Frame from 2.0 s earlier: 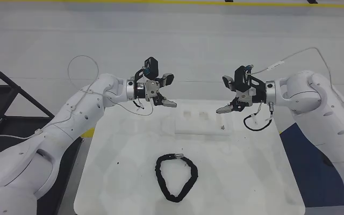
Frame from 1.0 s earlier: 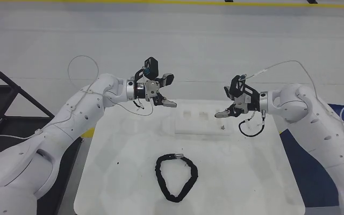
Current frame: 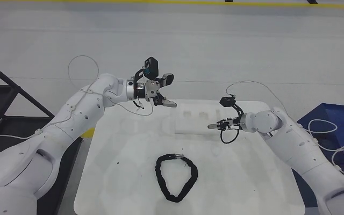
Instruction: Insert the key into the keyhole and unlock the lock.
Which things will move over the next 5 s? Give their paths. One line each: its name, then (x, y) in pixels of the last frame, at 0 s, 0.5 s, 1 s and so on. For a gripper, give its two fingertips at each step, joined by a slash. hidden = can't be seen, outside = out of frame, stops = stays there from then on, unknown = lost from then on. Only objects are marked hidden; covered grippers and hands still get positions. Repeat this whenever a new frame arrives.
small silver key: (223, 128) (223, 128) (223, 128) (223, 128) (223, 128) (223, 128) (223, 128) (222, 124) (220, 127) (228, 127) (231, 126)
robot's right gripper: (207, 127)/(226, 124) (208, 127)/(227, 126) (207, 128)/(227, 126) (208, 129)/(231, 126) (216, 127)/(224, 126) (219, 128)/(223, 128) (221, 127)/(222, 127) (221, 122)/(222, 122) (218, 125)/(218, 125) (231, 124)/(232, 124) (231, 124)/(232, 124)

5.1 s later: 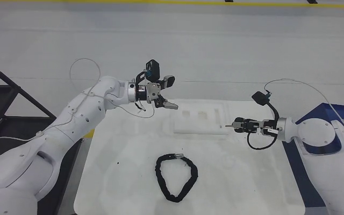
small silver key: (231, 126) (231, 126) (231, 126) (231, 126) (231, 126) (231, 126) (231, 126) (230, 126) (230, 126) (236, 132) (235, 137)
black chain lock: (176, 177) (176, 177) (176, 177) (176, 177) (176, 177) (176, 177) (177, 177) (178, 176) (182, 174) (191, 167) (195, 160)
robot's left gripper: (174, 80)/(177, 110) (174, 113)/(176, 140) (174, 131)/(172, 159) (175, 139)/(171, 167) (176, 141)/(171, 170) (178, 142)/(172, 171) (179, 148)/(175, 168) (182, 155)/(182, 156) (194, 153)/(194, 154) (203, 151)/(202, 153) (205, 146)/(204, 147)
robot's right gripper: (231, 124)/(232, 124) (231, 124)/(232, 124) (231, 124)/(232, 124) (231, 124)/(232, 124) (231, 124)/(232, 124) (231, 124)/(232, 124) (231, 124)/(232, 124) (231, 124)/(232, 124) (231, 125)/(231, 125) (237, 131)/(237, 131) (240, 132)/(240, 132)

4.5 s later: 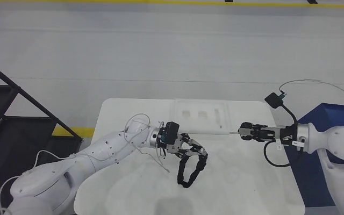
small silver key: (236, 132) (235, 137) (233, 143) (231, 146) (226, 144) (226, 141) (225, 141) (224, 141) (219, 137) stops
black chain lock: (191, 167) (195, 160) (199, 153) (203, 151) (206, 153) (206, 153) (206, 152) (207, 152) (203, 151) (201, 151) (200, 151)
robot's left gripper: (203, 151)/(202, 153) (205, 146)/(204, 147) (205, 144)/(205, 145) (214, 141)/(214, 142) (218, 141)/(218, 143) (219, 140)/(218, 142) (218, 140)/(218, 141) (220, 141)/(220, 142) (215, 139)/(215, 140) (208, 136)/(208, 137) (210, 138)/(210, 139)
robot's right gripper: (237, 131)/(237, 131) (240, 132)/(240, 132) (238, 136)/(238, 136) (231, 144)/(231, 144) (227, 141)/(227, 141) (226, 140)/(227, 140) (226, 139)/(227, 139) (225, 138)/(225, 138) (216, 133)/(231, 130) (225, 158)/(240, 131) (224, 153)/(239, 122)

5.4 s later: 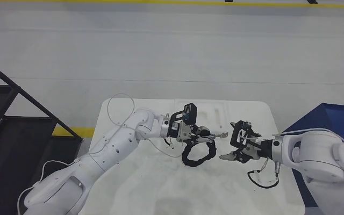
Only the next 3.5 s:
small silver key: (221, 135) (221, 139) (221, 139) (206, 137) (196, 152) stops
black chain lock: (199, 151) (200, 152) (204, 156) (195, 156) (193, 160) stops
robot's left gripper: (210, 138)/(210, 139) (213, 141)/(213, 142) (213, 140)/(213, 141) (196, 139)/(197, 140) (186, 143)/(189, 155) (183, 104)/(185, 132) (173, 79)/(177, 109) unknown
robot's right gripper: (220, 161)/(230, 126) (218, 143)/(219, 140) (220, 138)/(220, 138) (220, 143)/(228, 129) (218, 152)/(225, 126) (223, 123)/(228, 97) (234, 99)/(241, 75) unknown

